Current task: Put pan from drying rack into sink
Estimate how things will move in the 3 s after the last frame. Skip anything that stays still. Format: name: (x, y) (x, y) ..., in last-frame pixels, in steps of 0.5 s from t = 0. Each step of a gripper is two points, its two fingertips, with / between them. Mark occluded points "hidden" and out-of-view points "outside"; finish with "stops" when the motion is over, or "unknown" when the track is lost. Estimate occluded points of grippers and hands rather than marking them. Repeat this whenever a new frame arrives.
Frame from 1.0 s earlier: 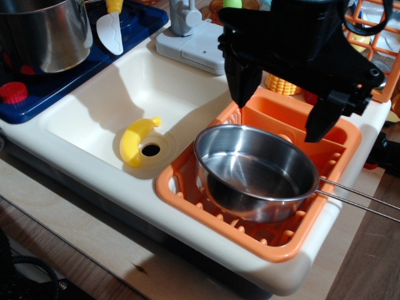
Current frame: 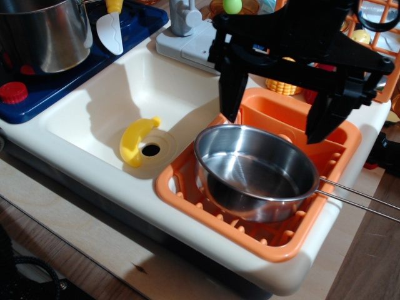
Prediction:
steel pan with wire handle: (257, 173) (257, 173) (257, 173) (257, 173) (257, 173) (260, 174) (269, 172)
black robot gripper: (232, 122)/(311, 143) (243, 180)/(328, 188) (216, 200)/(299, 194) (202, 203)/(279, 192) (196, 209)/(260, 196) (201, 207)/(231, 194) (196, 193)/(219, 182)

